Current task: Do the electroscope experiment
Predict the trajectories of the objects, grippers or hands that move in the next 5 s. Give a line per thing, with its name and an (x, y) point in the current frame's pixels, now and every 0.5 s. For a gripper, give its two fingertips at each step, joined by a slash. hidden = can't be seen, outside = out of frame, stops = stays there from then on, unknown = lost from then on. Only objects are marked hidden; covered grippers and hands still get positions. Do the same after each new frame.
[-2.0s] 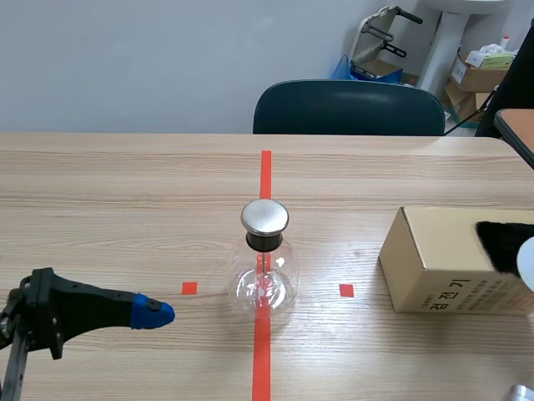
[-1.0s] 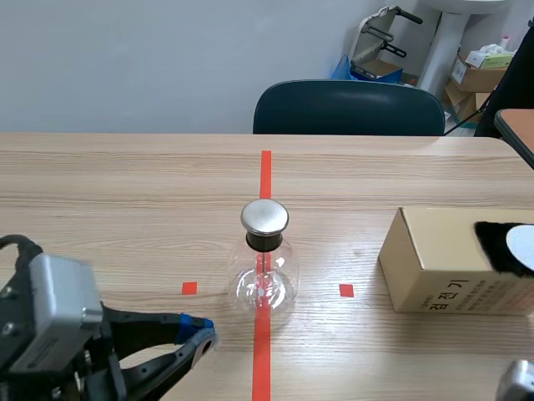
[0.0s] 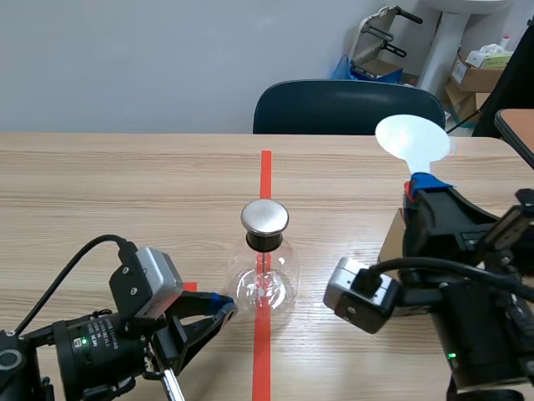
white plastic paddle with red-taped handle: (415, 153) (389, 173) (374, 186) (375, 188) (374, 190) (374, 190) (374, 190) (373, 190) (371, 190) (370, 190) (364, 190)
robot's left gripper: (234, 307)/(234, 307) (242, 307)/(242, 307) (228, 301)/(228, 301) (229, 292)/(229, 292) (228, 293)/(228, 293) (228, 293)/(228, 293) (227, 295)/(227, 295) (227, 296)/(227, 296) (223, 291)/(223, 291) stops
robot's right gripper: (416, 189)/(417, 188) (384, 207)/(385, 206) (372, 218)/(373, 217) (372, 222)/(372, 221) (372, 222)/(372, 221) (372, 222)/(372, 221) (372, 222)/(372, 221) (372, 222)/(372, 221) (366, 222)/(367, 221) stops

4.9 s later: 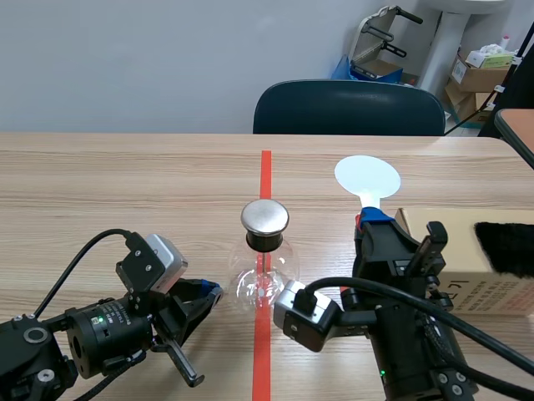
white plastic paddle with red-taped handle: (368, 190) (350, 190) (265, 210) (259, 212) (320, 197) (410, 194) (367, 193) (285, 207) (261, 214) (298, 209) (347, 202)
robot's right gripper: (366, 222)/(367, 221) (347, 224)/(347, 223) (278, 247)/(279, 246) (273, 250)/(273, 249) (328, 230)/(329, 229) (403, 224)/(404, 223) (369, 224)/(370, 223) (288, 244)/(288, 243) (273, 251)/(274, 250) (288, 244)/(288, 243) (375, 223)/(375, 222)

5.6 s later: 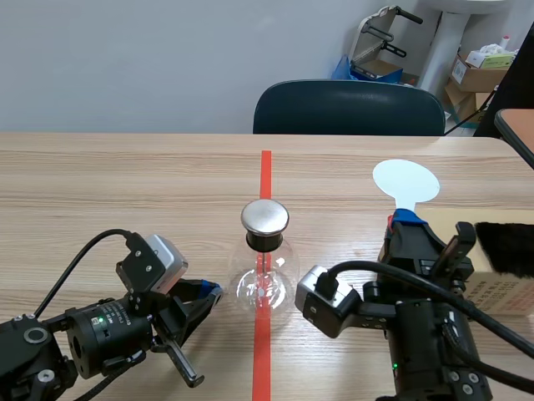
white plastic paddle with red-taped handle: (406, 193) (406, 193) (393, 194) (363, 195) (332, 197) (305, 201) (280, 208) (270, 211) stops
robot's right gripper: (398, 223)/(399, 222) (398, 223)/(399, 222) (398, 223)/(399, 222) (398, 223)/(399, 222) (359, 224)/(359, 223) (288, 244)/(288, 243) (283, 247)/(283, 246) stops

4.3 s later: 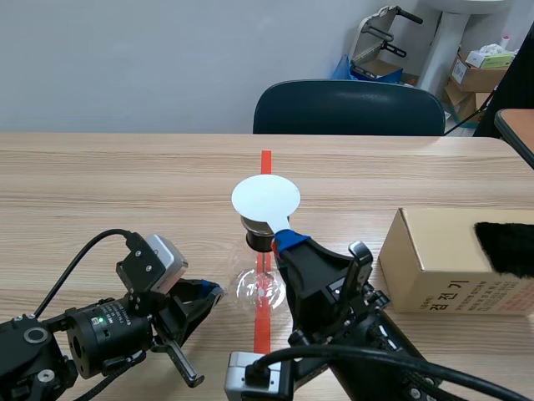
white plastic paddle with red-taped handle: (270, 211) (270, 211) (270, 211) (270, 211) (270, 211) (302, 203) (357, 194) (421, 195) (347, 202) (273, 209) (266, 213)
robot's right gripper: (283, 247)/(283, 246) (283, 247)/(283, 246) (283, 247)/(283, 246) (283, 247)/(283, 246) (283, 247)/(283, 246) (284, 246)/(284, 245) (365, 224)/(365, 223) (412, 225)/(413, 224) (355, 225)/(355, 224) (286, 245)/(286, 244) (278, 249)/(278, 248)

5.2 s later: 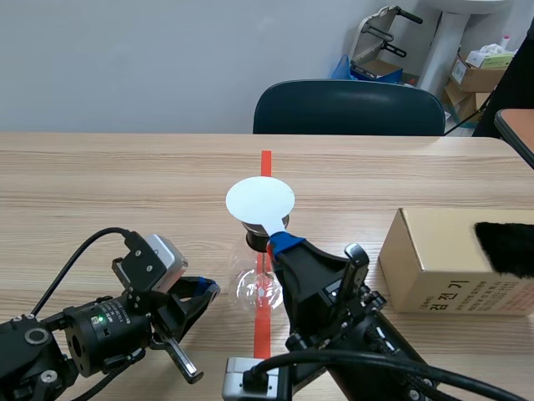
white plastic paddle with red-taped handle: (265, 213) (343, 193) (365, 192) (340, 198) (274, 210) (260, 215) (293, 206) (346, 194) (363, 193) (381, 193) (388, 193)
robot's right gripper: (278, 249)/(278, 248) (345, 226)/(346, 225) (401, 224)/(402, 223) (340, 228)/(340, 226) (278, 249)/(279, 248) (273, 252)/(273, 251) (298, 240)/(298, 239) (365, 224)/(366, 223) (384, 223)/(384, 222) stops

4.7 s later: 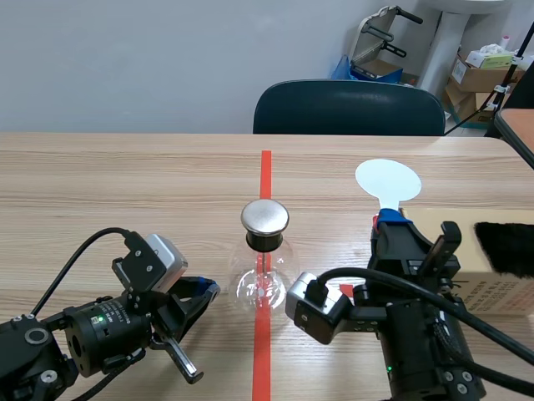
white plastic paddle with red-taped handle: (388, 193) (388, 193) (388, 193) (406, 205) (461, 224) (465, 256) (456, 266) stops
robot's left gripper: (216, 288)/(216, 288) (216, 288)/(216, 288) (216, 288)/(216, 288) (204, 279)/(218, 294) (197, 298)/(214, 324) (182, 308)/(215, 374) (183, 288)/(217, 382) (190, 277)/(224, 381) stops
robot's right gripper: (384, 223)/(384, 222) (384, 223)/(384, 222) (384, 223)/(384, 222) (392, 230)/(392, 229) (485, 257)/(486, 255) (477, 279)/(478, 278) (465, 306)/(466, 305) (456, 319)/(475, 289) (448, 331)/(486, 272) (455, 330)/(494, 272) (454, 331)/(493, 272)

